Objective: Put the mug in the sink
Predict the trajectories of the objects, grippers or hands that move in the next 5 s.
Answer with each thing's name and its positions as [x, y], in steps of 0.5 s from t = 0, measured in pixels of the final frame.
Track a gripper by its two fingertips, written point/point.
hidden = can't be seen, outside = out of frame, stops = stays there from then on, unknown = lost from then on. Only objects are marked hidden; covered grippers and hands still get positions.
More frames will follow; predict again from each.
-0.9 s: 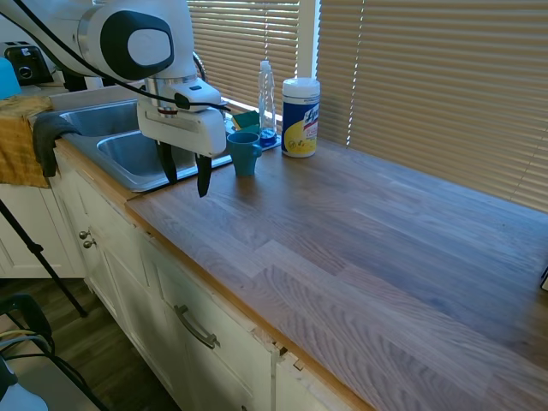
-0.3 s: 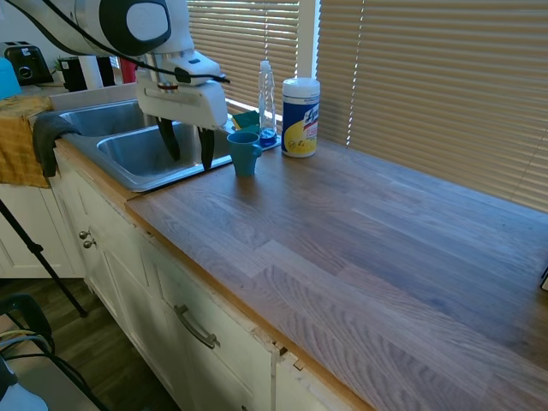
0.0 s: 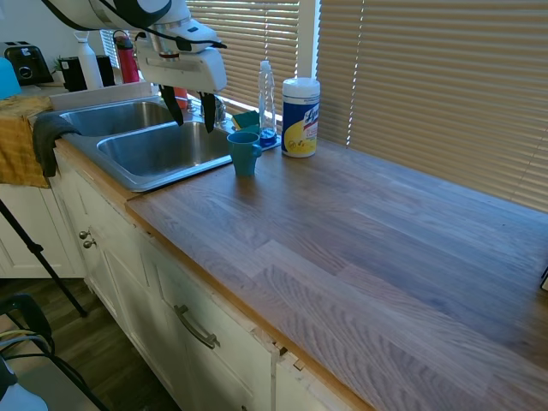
teal mug: [245, 154] [245, 154] [245, 154] [245, 154] [245, 154] [227, 142] [206, 128] [196, 129] [198, 146] hidden hidden
robot gripper: [181, 125]/[210, 133] [207, 122]/[233, 129] [217, 142]/[240, 149] [224, 149]/[241, 154] [228, 153]/[239, 156] [211, 140]/[220, 142] [191, 125]/[198, 127] [182, 126]/[187, 128] [184, 146]/[189, 148] [185, 162]/[190, 163] [186, 176]/[191, 178]

